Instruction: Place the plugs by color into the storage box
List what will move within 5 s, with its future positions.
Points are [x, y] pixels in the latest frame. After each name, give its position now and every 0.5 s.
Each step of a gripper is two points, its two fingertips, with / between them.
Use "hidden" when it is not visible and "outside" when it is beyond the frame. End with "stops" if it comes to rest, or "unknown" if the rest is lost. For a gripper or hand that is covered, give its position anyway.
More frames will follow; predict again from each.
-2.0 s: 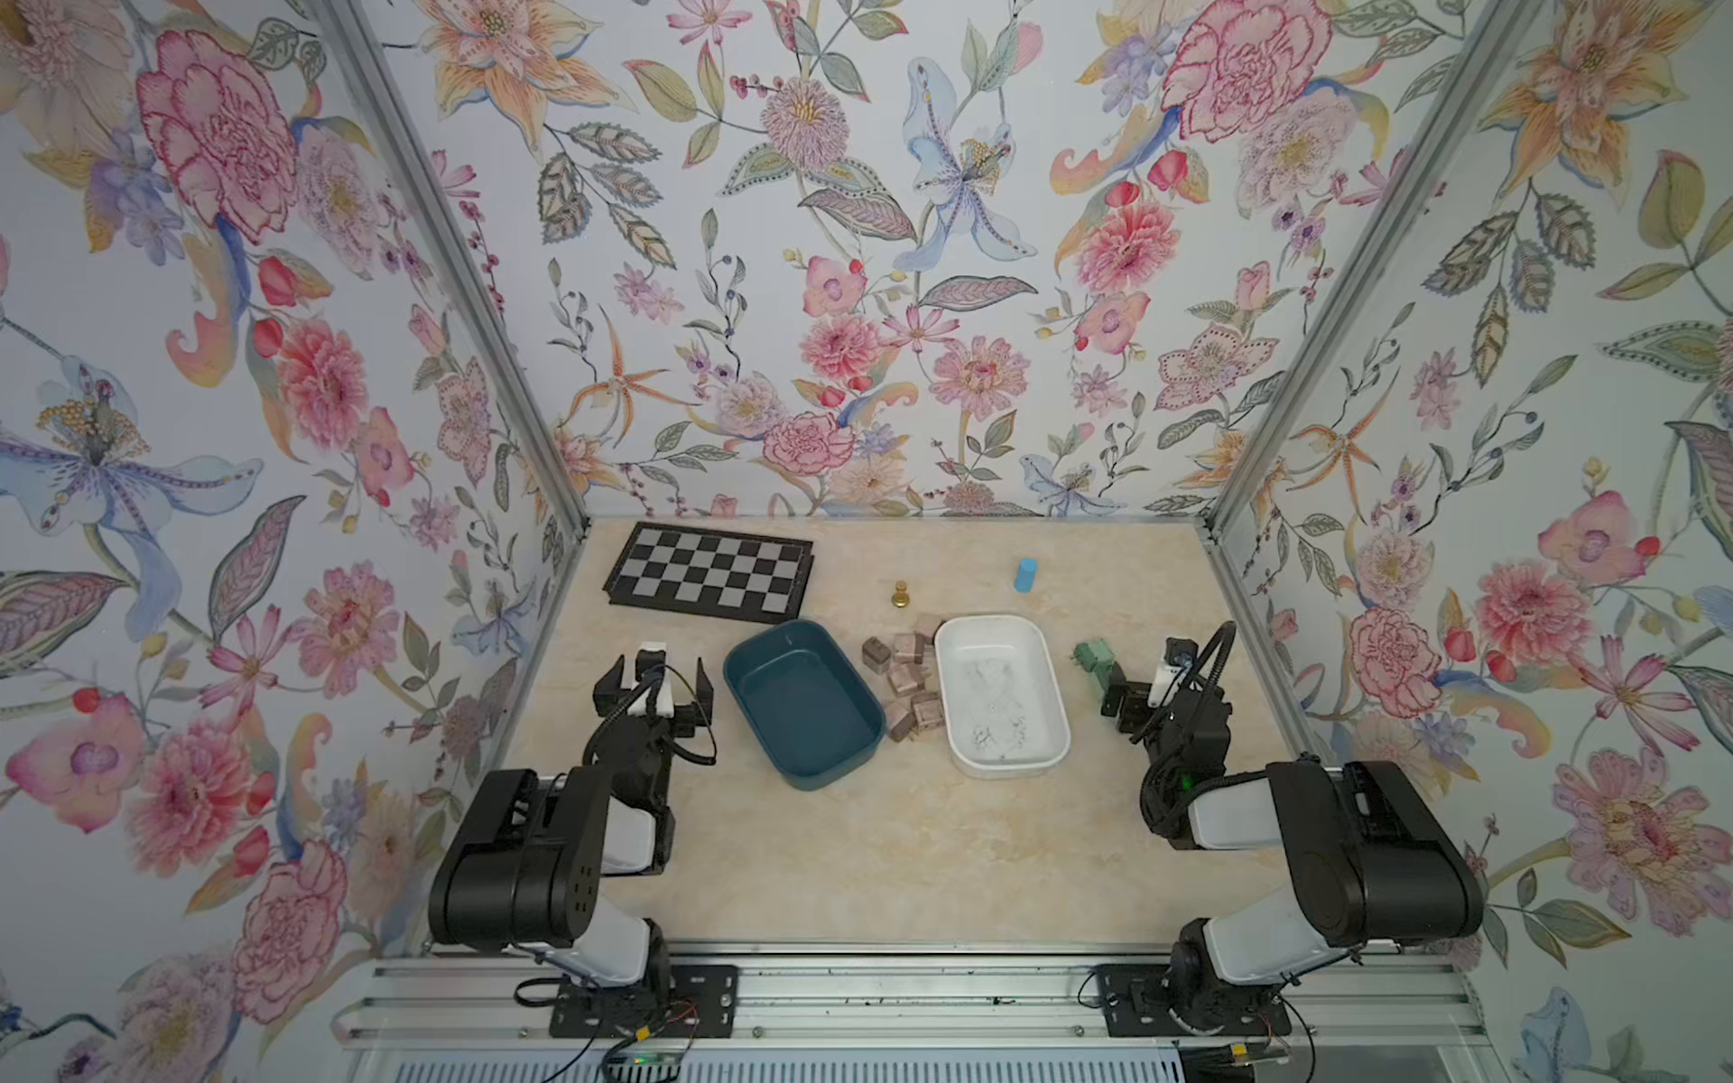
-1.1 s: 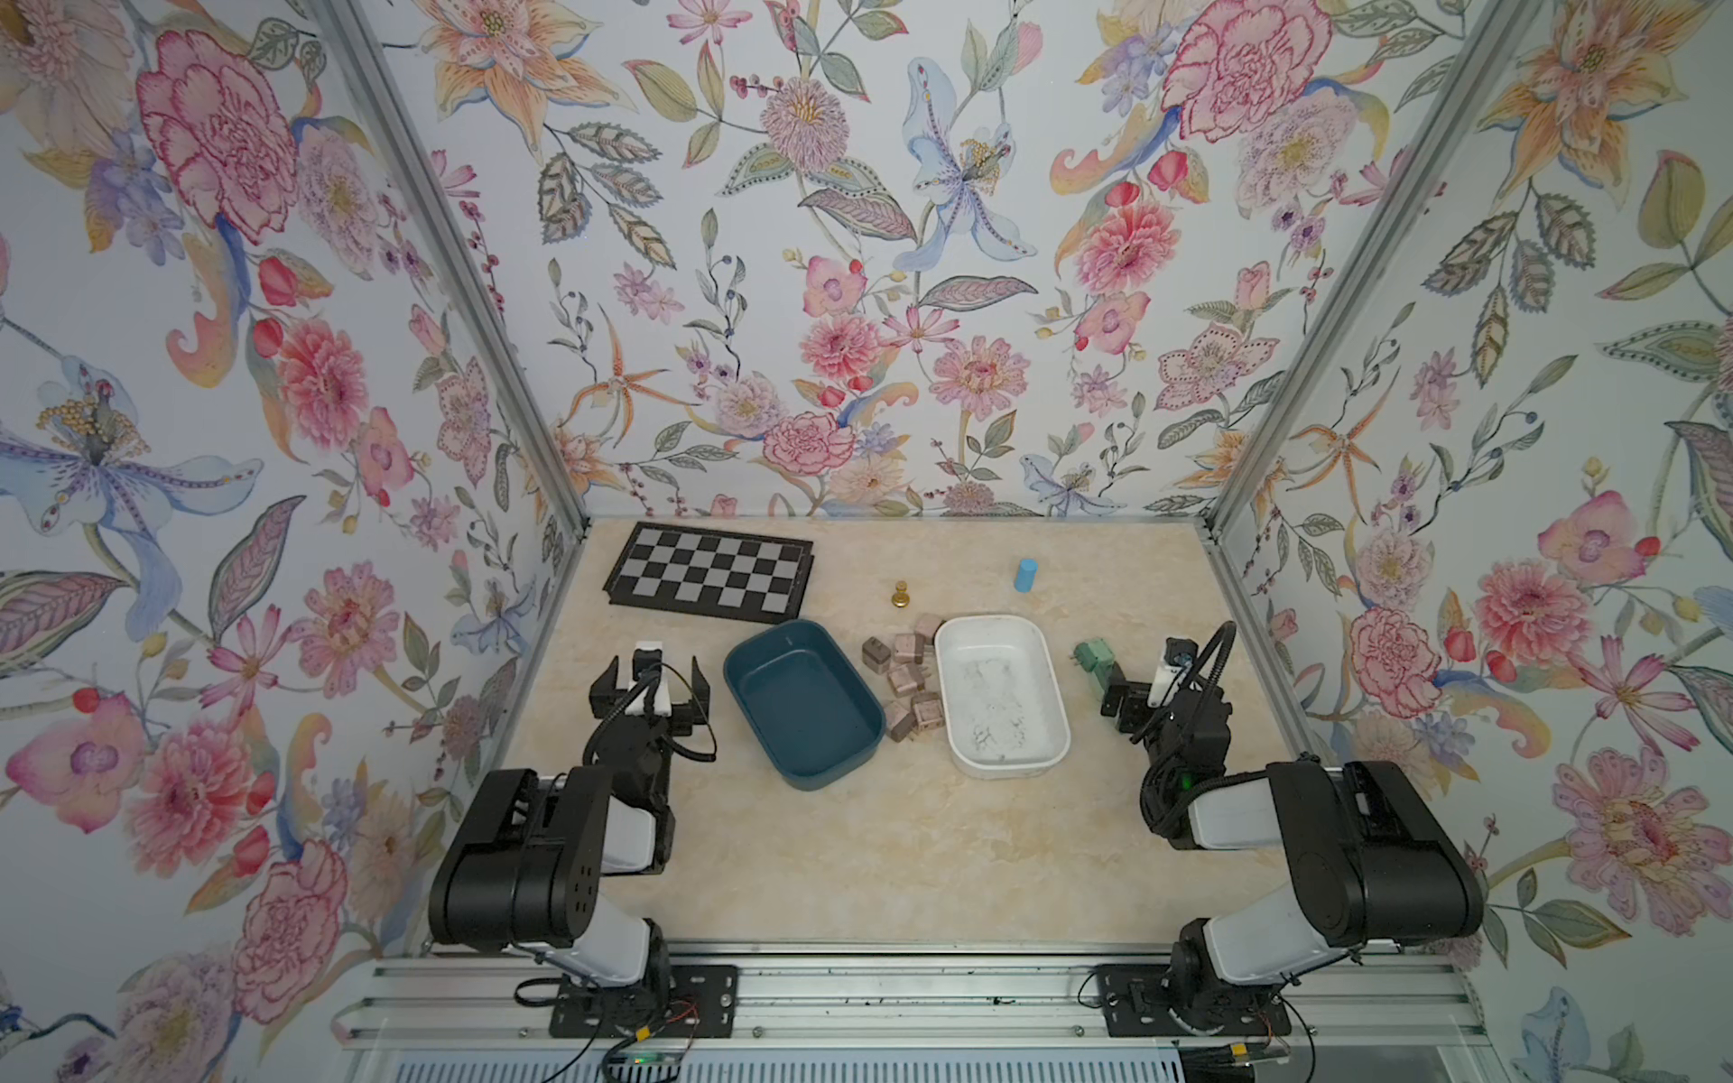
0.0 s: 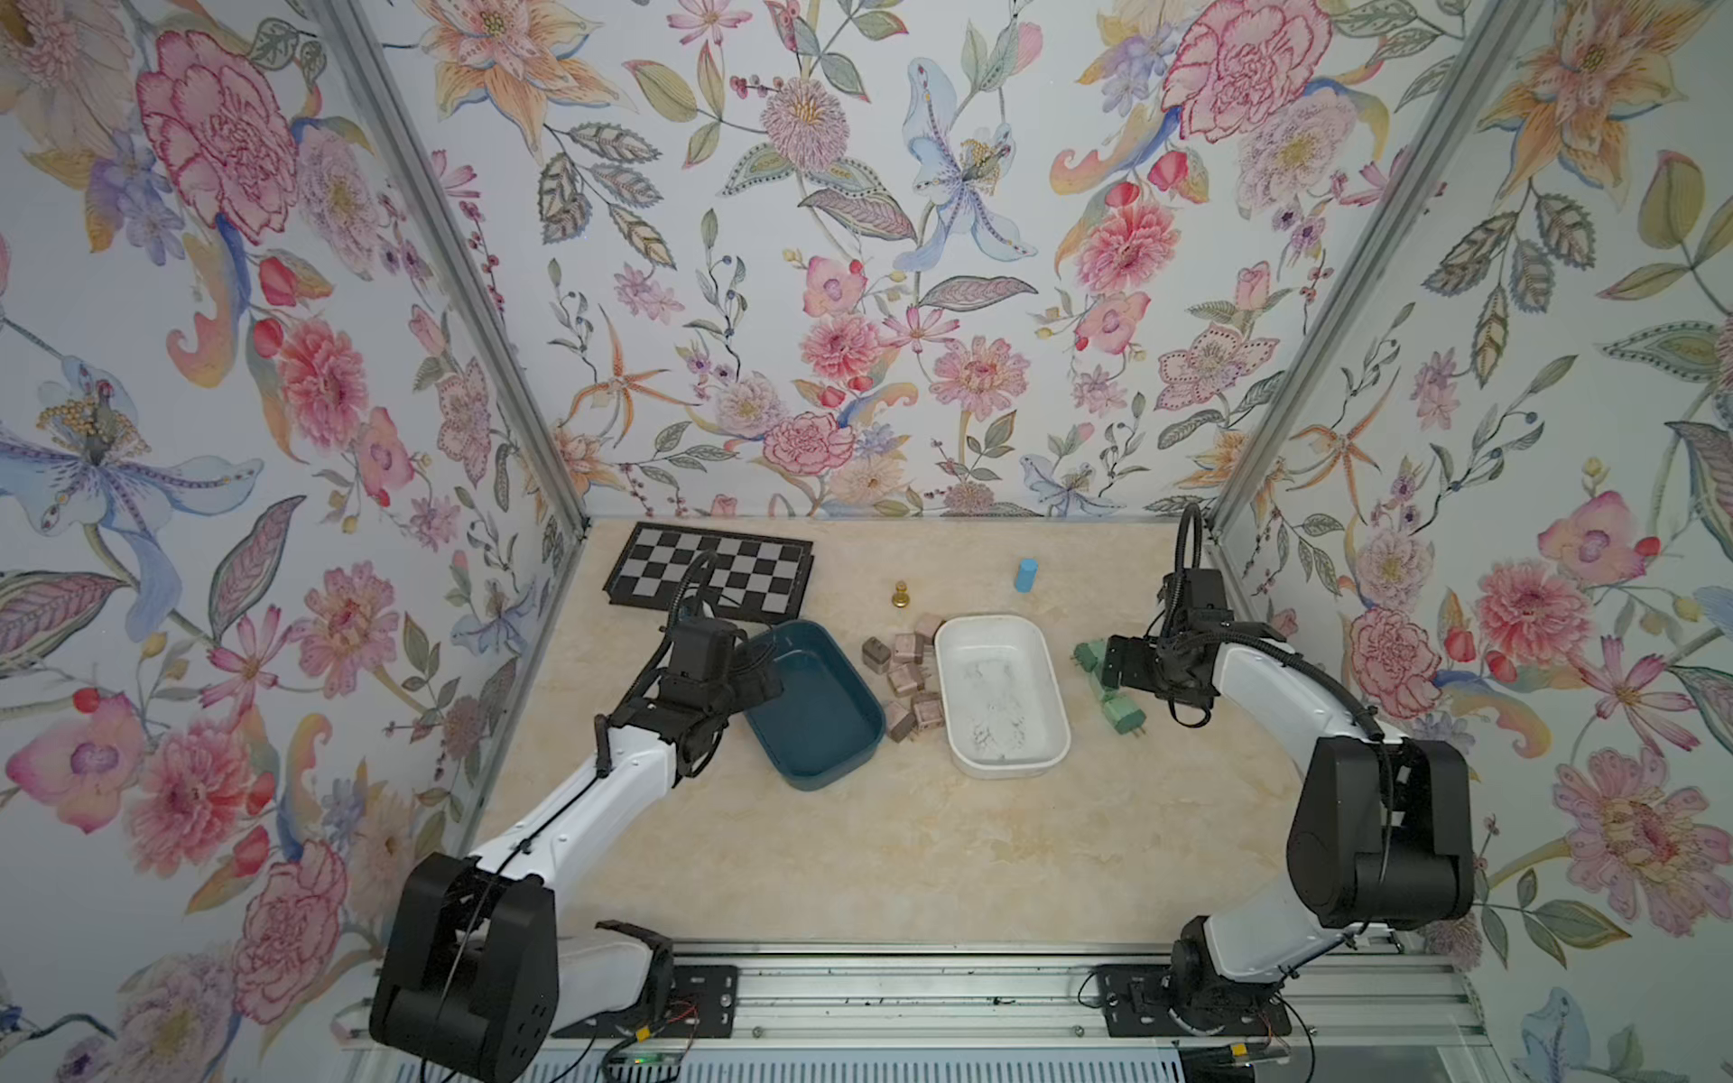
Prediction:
green plug: [1121, 712] [1121, 712] [1112, 712] [1108, 712] [1108, 712] hidden [975, 682] stops
right gripper: [1110, 642]/[1105, 682] [1094, 671]/[1089, 712] [1086, 671]/[1080, 710] [1091, 682]/[1086, 712] [1097, 693]/[1094, 717] [1007, 642]/[1007, 669] [974, 659]/[980, 686] [963, 646]/[969, 681] [1045, 637]/[1045, 675] [1089, 649]/[1087, 683] [1086, 657]/[1087, 684]

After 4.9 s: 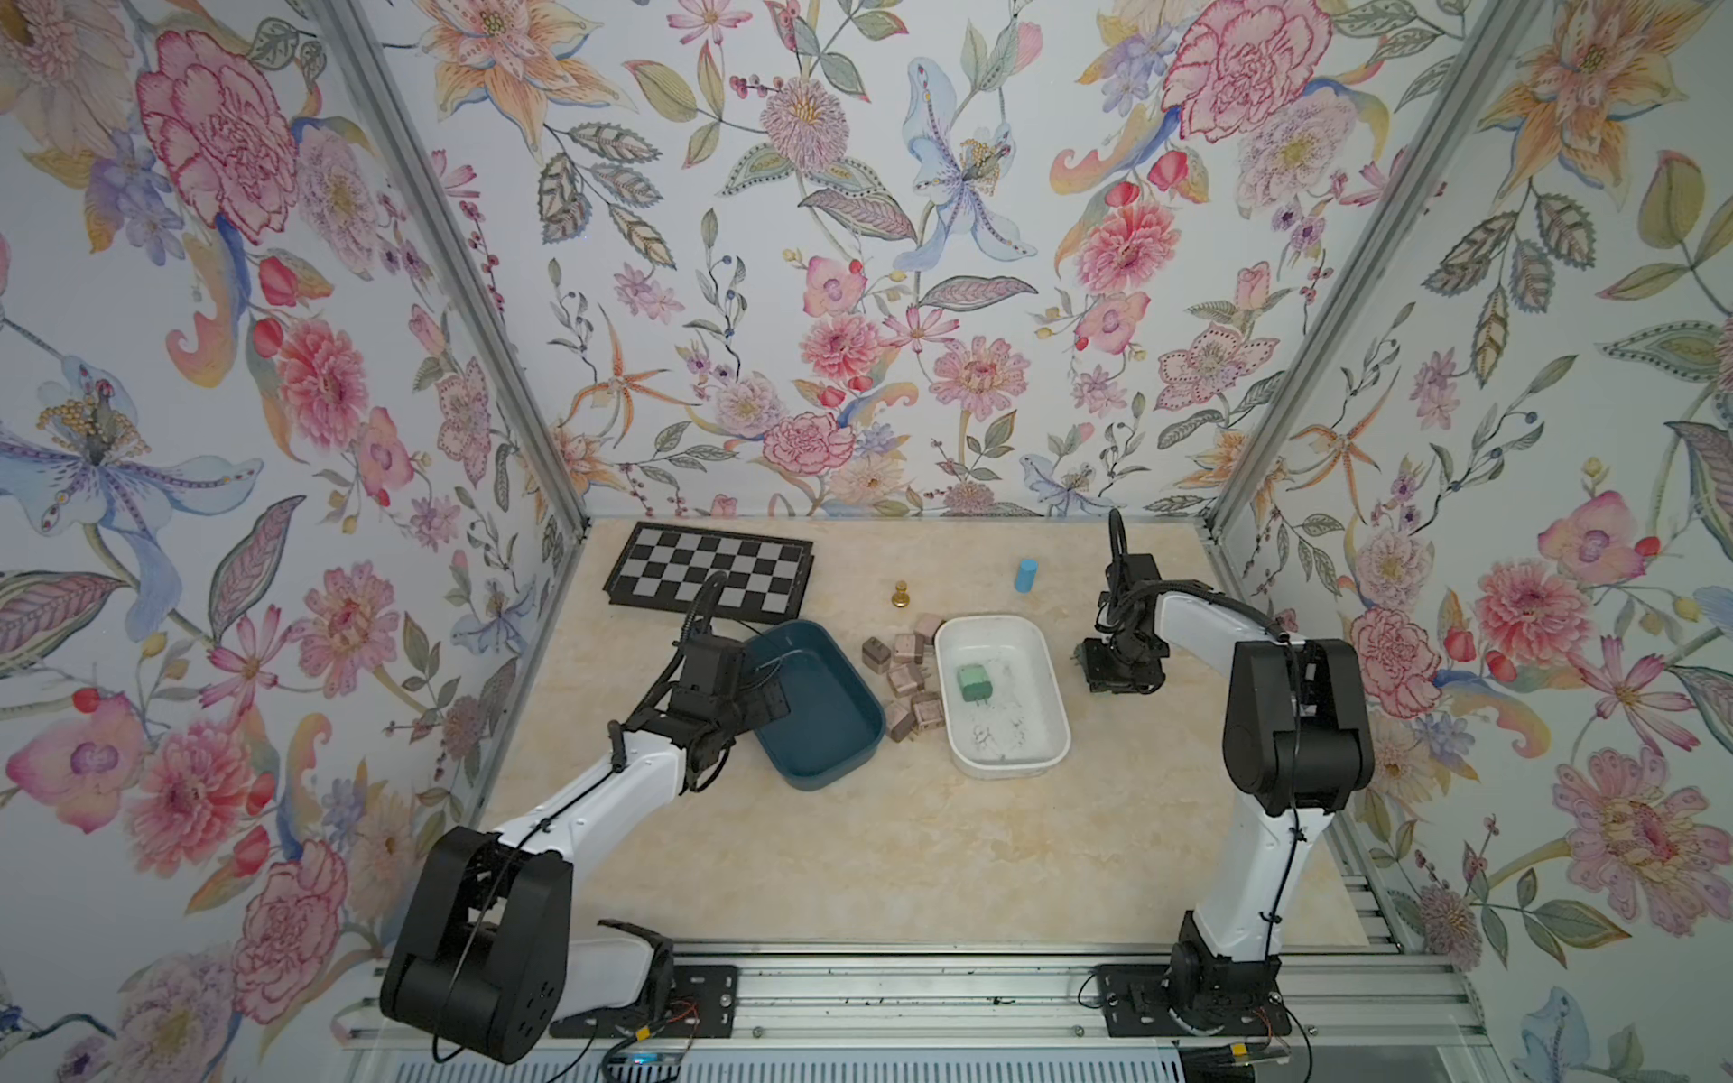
green plug: hidden [1091, 655] [1091, 655] [1091, 655] [1091, 655] [1091, 655] [1082, 650] [1075, 647] [1070, 651] [1017, 673] [995, 725]
right gripper: [1094, 661]/[1094, 688] [1037, 634]/[1040, 661] [992, 650]/[995, 675] [994, 650]/[996, 678] [1057, 591]/[1053, 629] [1079, 591]/[1069, 630] [1064, 605]/[1054, 641] [1057, 616]/[1057, 647] [1059, 632]/[1067, 659] [1001, 651]/[1006, 678] [979, 703]/[987, 730]

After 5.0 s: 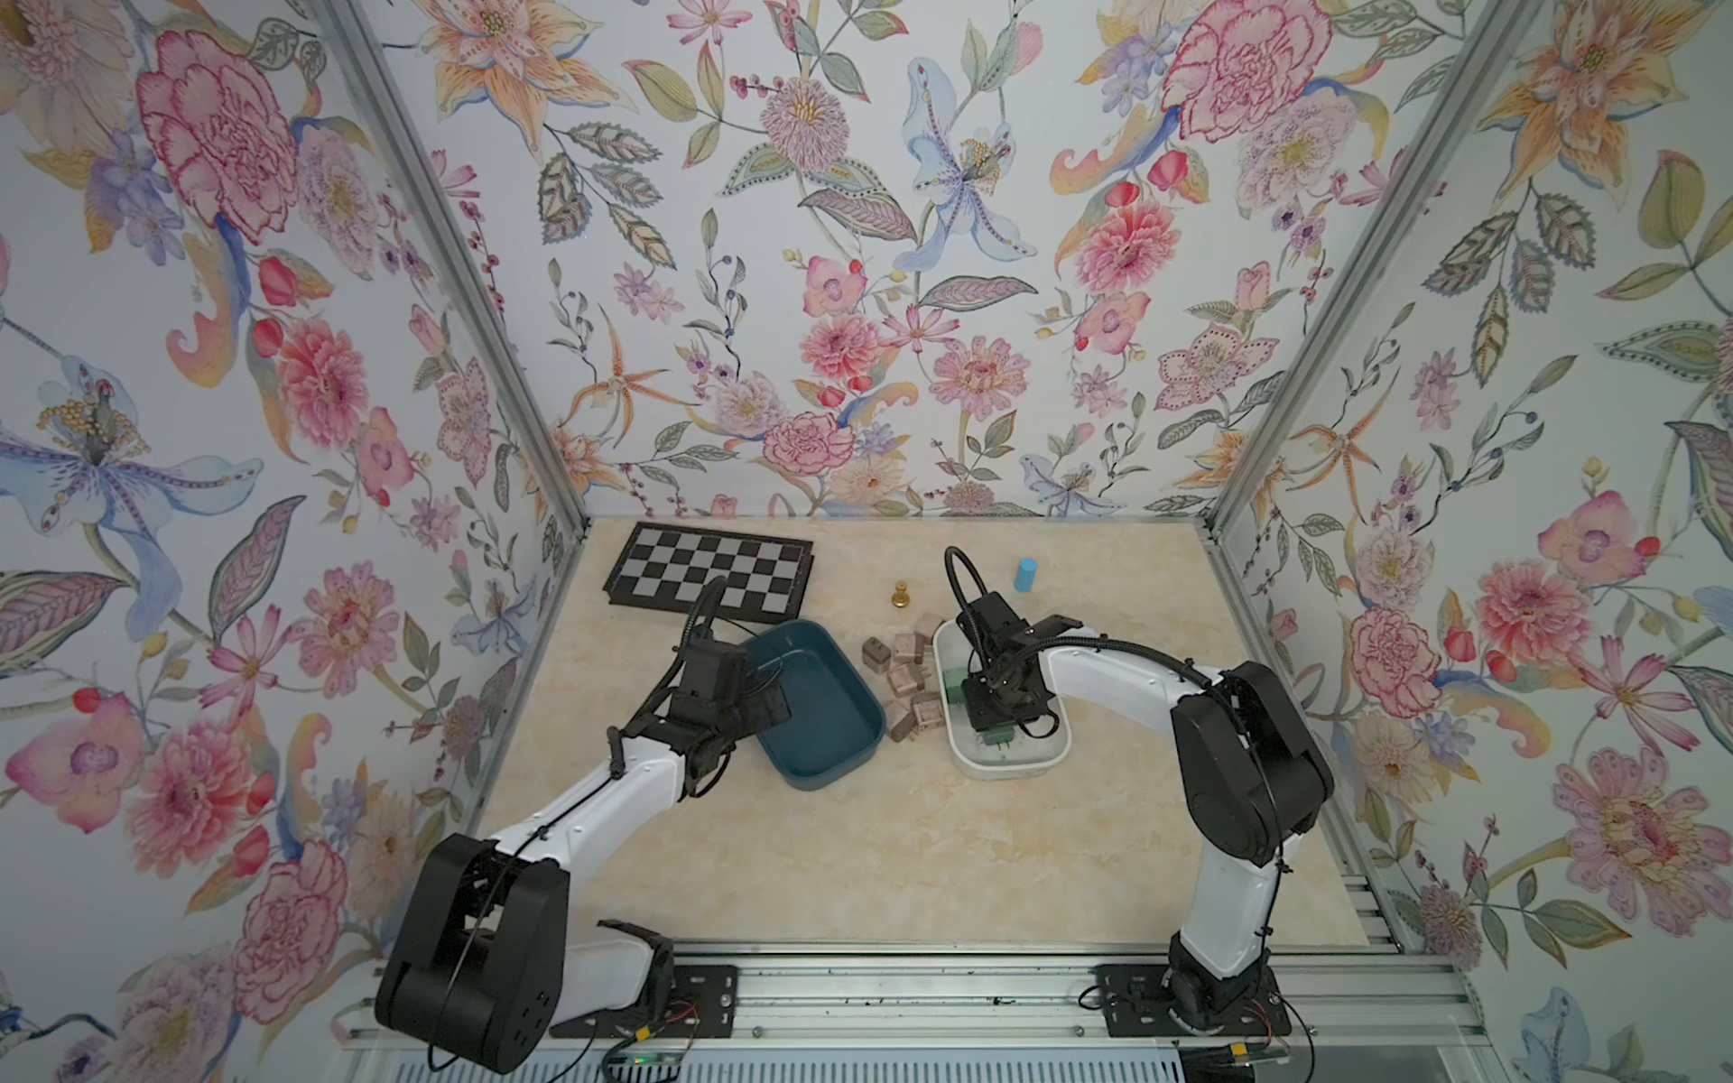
white storage box: [1002, 693] [1002, 693] [1002, 693] [1028, 689] [1045, 688] stops
teal storage box: [804, 704] [804, 704] [804, 704] [804, 704] [800, 705] [766, 717] stops
green plug: [959, 685] [959, 685] [959, 685] [984, 679] [1007, 677] stops
green plug: hidden hidden [999, 669] [1016, 664] [1040, 663] hidden hidden hidden hidden [1040, 663] [1040, 663]
left gripper: [777, 677]/[791, 717] [777, 677]/[791, 717] [777, 677]/[791, 717] [773, 694]/[782, 735] [768, 702]/[774, 742] [718, 704]/[726, 742] [721, 723]/[729, 758] [732, 718]/[740, 756] [758, 699]/[764, 736] [720, 677]/[728, 712] [701, 701]/[712, 736]
right gripper: [978, 707]/[986, 734] [961, 701]/[969, 739] [1034, 644]/[1034, 682] [1071, 653]/[1069, 687] [1070, 652]/[1069, 685] [915, 665]/[925, 705] [906, 686]/[919, 721] [914, 694]/[925, 721] [904, 682]/[915, 709] [764, 707]/[777, 734] [764, 731]/[780, 758]

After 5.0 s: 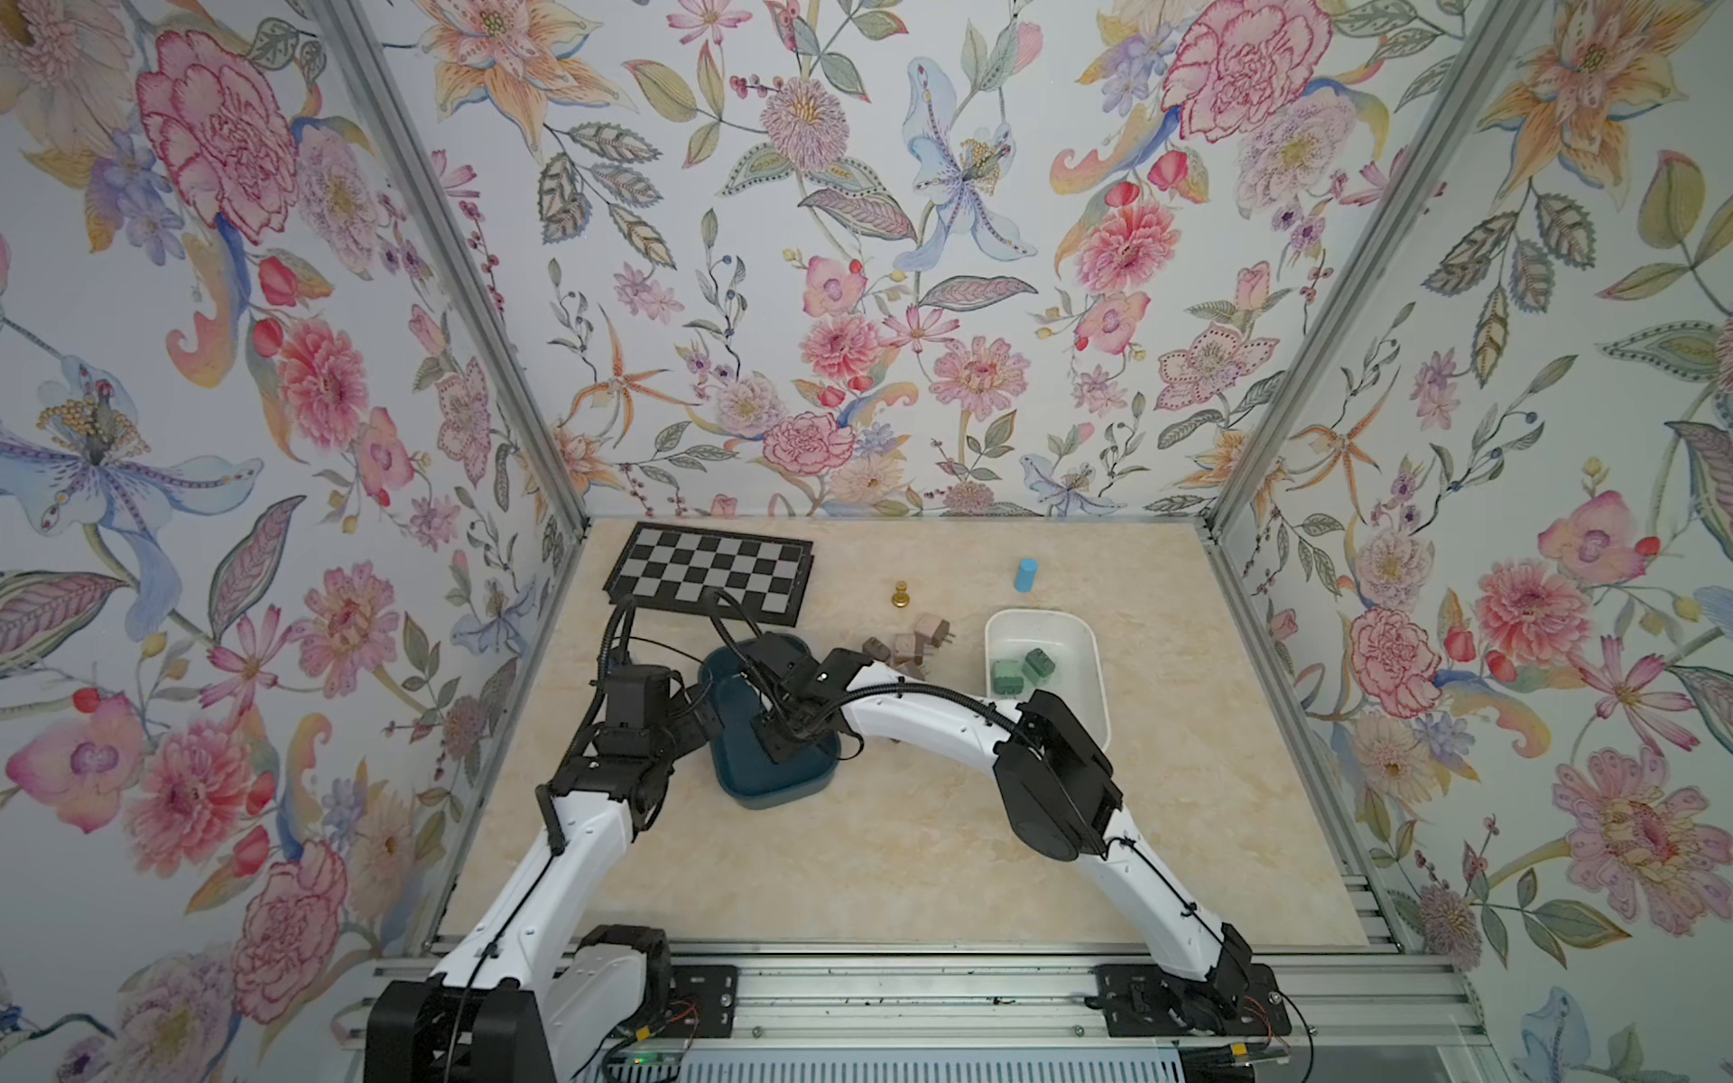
left gripper: [701, 701]/[712, 736] [722, 688]/[734, 725] [809, 652]/[814, 690] [909, 634]/[918, 672] [923, 660]/[936, 695] [917, 672]/[928, 705] [914, 687]/[923, 718] [905, 701]/[917, 729] [892, 710]/[919, 721] [885, 725]/[920, 730] [880, 742]/[919, 747]
right gripper: [764, 731]/[780, 758] [782, 700]/[800, 734] [895, 648]/[902, 688] [976, 653]/[976, 694] [981, 659]/[981, 699] [985, 665]/[985, 705] [988, 670]/[988, 711] stops

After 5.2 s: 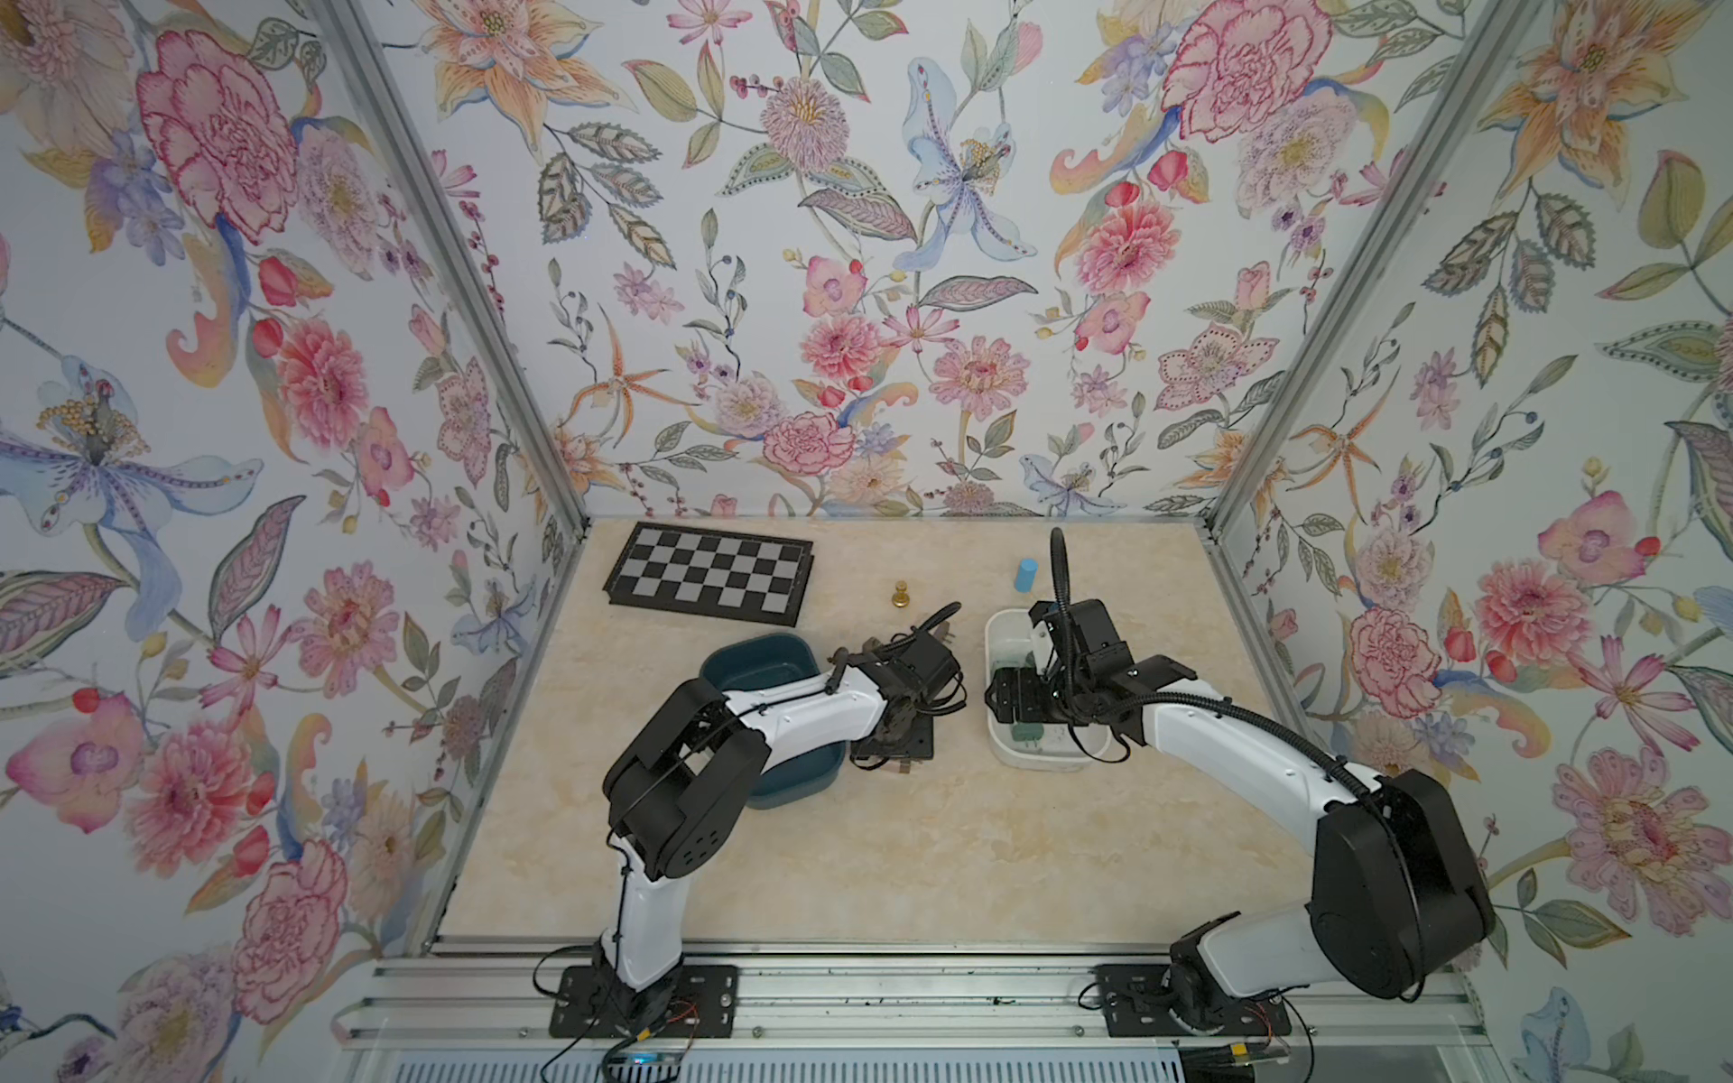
pink plug: [888, 753] [891, 750] hidden hidden hidden [732, 714] [728, 712] [728, 712] hidden hidden hidden
left gripper: [877, 750]/[918, 755] [877, 752]/[910, 757] [849, 718]/[882, 721] [774, 695]/[806, 694] [714, 713]/[748, 709] [731, 701]/[770, 696] [793, 666]/[838, 661] [860, 652]/[902, 646] [863, 658]/[904, 650] [862, 659]/[894, 652] [858, 661]/[891, 655]
right gripper: [991, 680]/[991, 720] [990, 681]/[990, 721] [987, 682]/[987, 724] [981, 687]/[981, 729] [968, 692]/[969, 733] [952, 687]/[955, 728] [942, 674]/[946, 714] [947, 664]/[951, 705] [958, 674]/[961, 714] stops

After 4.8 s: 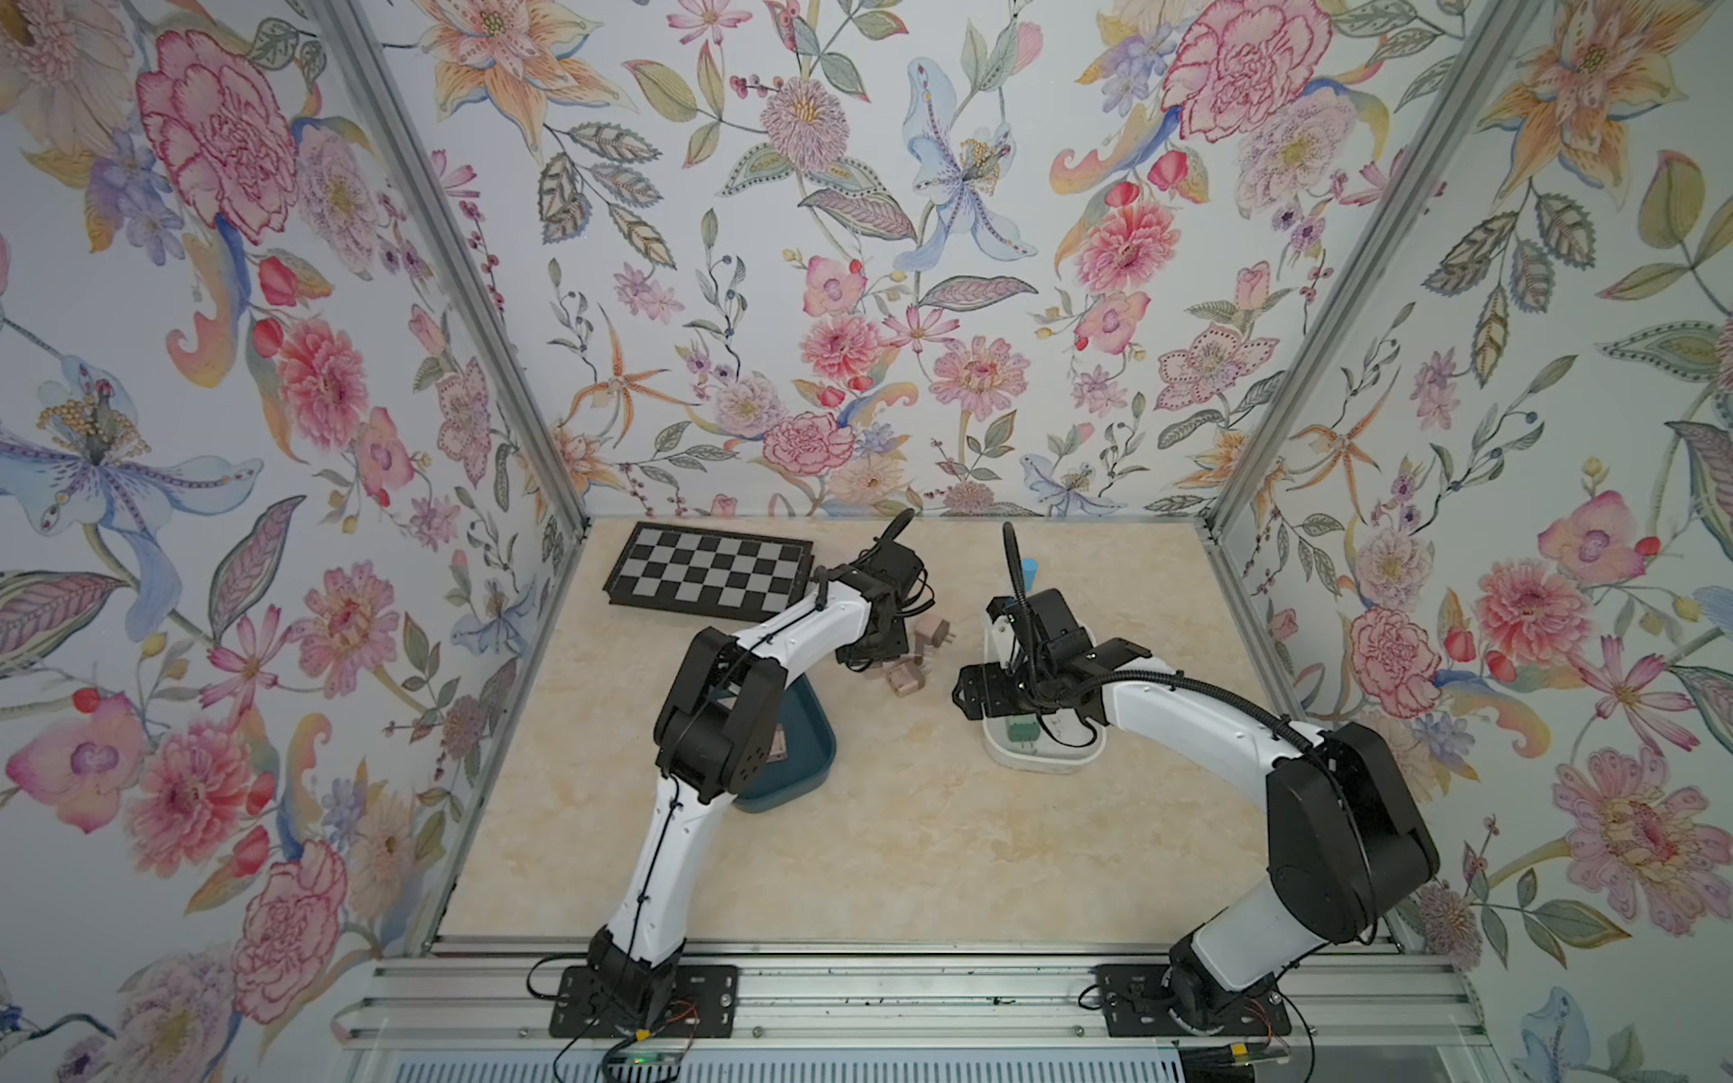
left gripper: [858, 661]/[891, 655] [858, 661]/[891, 655] [820, 623]/[853, 620] [756, 690]/[788, 684] [754, 689]/[797, 682] [800, 657]/[843, 651] [881, 669]/[924, 667] [915, 679]/[960, 681] [911, 695]/[958, 700] [904, 702]/[944, 710] [904, 707]/[937, 712]

